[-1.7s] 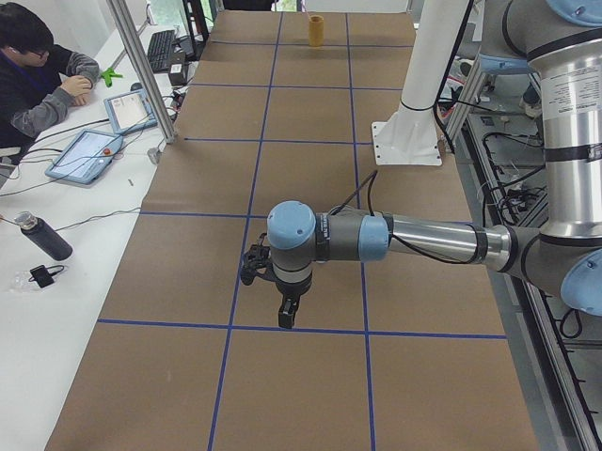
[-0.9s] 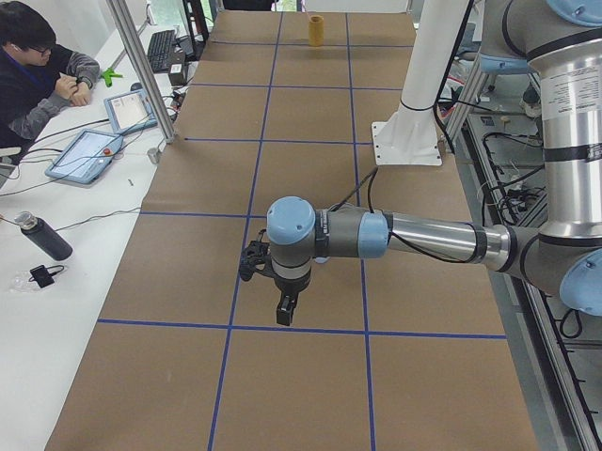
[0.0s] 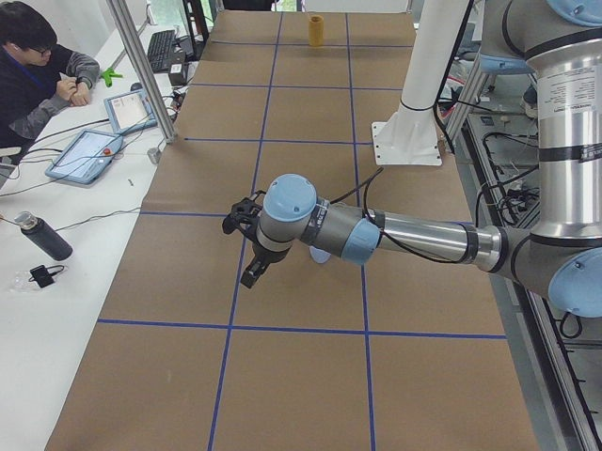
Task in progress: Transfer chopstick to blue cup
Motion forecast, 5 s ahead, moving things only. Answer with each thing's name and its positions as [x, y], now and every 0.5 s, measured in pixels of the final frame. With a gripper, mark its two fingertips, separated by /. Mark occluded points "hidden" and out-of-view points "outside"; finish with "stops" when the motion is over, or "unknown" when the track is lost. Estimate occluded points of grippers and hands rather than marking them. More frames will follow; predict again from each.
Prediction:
blue cup: [322, 247] [322, 247] [322, 247] [322, 241] [322, 233] [323, 224] [305, 182] [297, 149] [302, 132] stops
robot's left gripper: [251, 283]/[272, 256] [272, 261]/[287, 232] [299, 258]/[308, 232] [310, 263]/[317, 240] [316, 258]/[319, 251] [318, 235]/[318, 234] [296, 191]/[297, 190] [299, 142]/[299, 142] [303, 132]/[303, 131] [302, 135]/[302, 134] [296, 132]/[300, 119]

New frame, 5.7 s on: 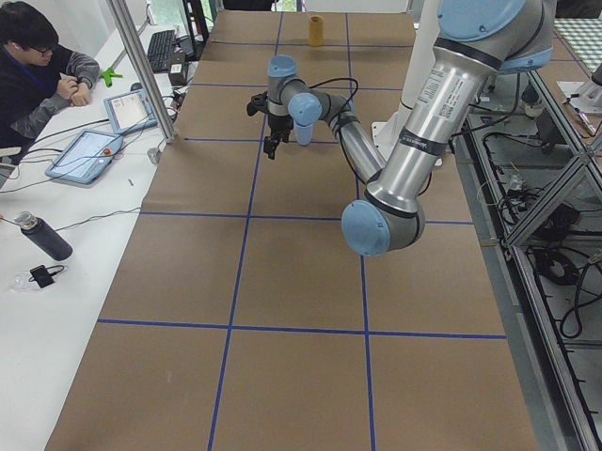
robot's left gripper: [272, 160]/[285, 145] [242, 221]/[265, 206] [243, 264]/[269, 247] [244, 265]/[271, 248] [244, 265]/[271, 247] [244, 265]/[271, 248] [244, 265]/[271, 248] [244, 266]/[270, 248] [244, 269]/[270, 250] [245, 281]/[269, 259] [255, 299]/[270, 269]
robot's right gripper: outside outside [308, 2]/outside [305, 9]/[309, 3] [305, 12]/[308, 8] [304, 13]/[306, 10] [303, 11]/[304, 11] [304, 4]/[304, 3] outside outside outside

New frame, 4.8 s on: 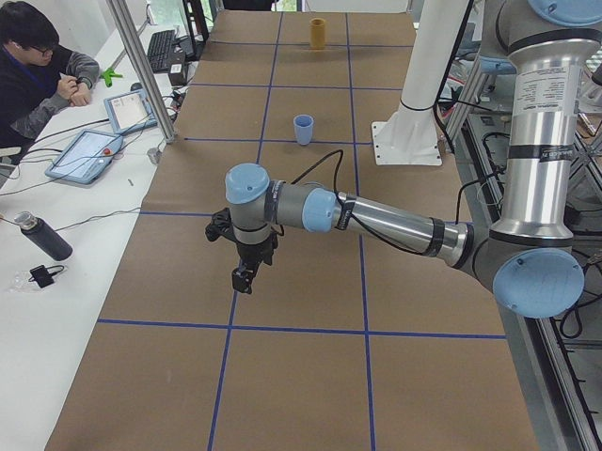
pink chopstick: hidden hidden hidden [283, 73] [287, 84] [290, 95] [294, 107] [295, 112] stops
robot's left gripper: [249, 292]/[268, 266] [265, 308]/[275, 274] [270, 313]/[278, 278] [270, 315]/[278, 280] [270, 315]/[278, 280] [270, 315]/[278, 280] [272, 317]/[280, 282] [273, 318]/[280, 283] [276, 329]/[282, 294] [284, 350]/[288, 313] [287, 353]/[290, 316]
robot's right gripper: outside outside [267, 22]/[268, 22] [272, 49]/[273, 49] [279, 68]/[280, 67] [286, 79]/[288, 78] [289, 88]/[290, 87] [283, 92]/[292, 86] [267, 71]/[280, 62] [257, 36]/[264, 25] [271, 7]/outside

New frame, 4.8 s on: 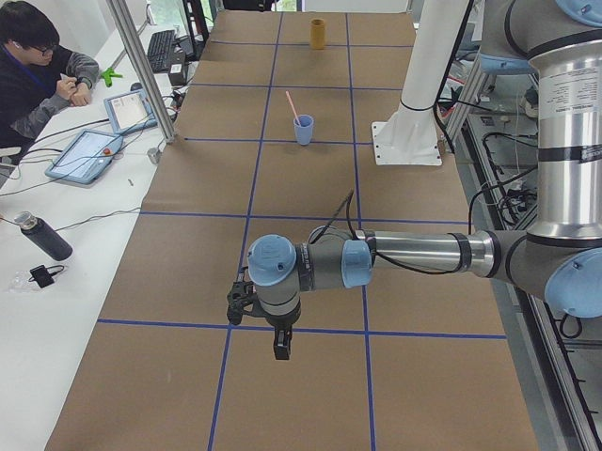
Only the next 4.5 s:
robot's left gripper: [285, 352]/[289, 316] [288, 350]/[292, 314] [292, 346]/[296, 310] [300, 350]/[303, 314] stops
robot's right gripper: [263, 15]/[265, 4] outside outside [317, 0]/outside [310, 4]/outside stops

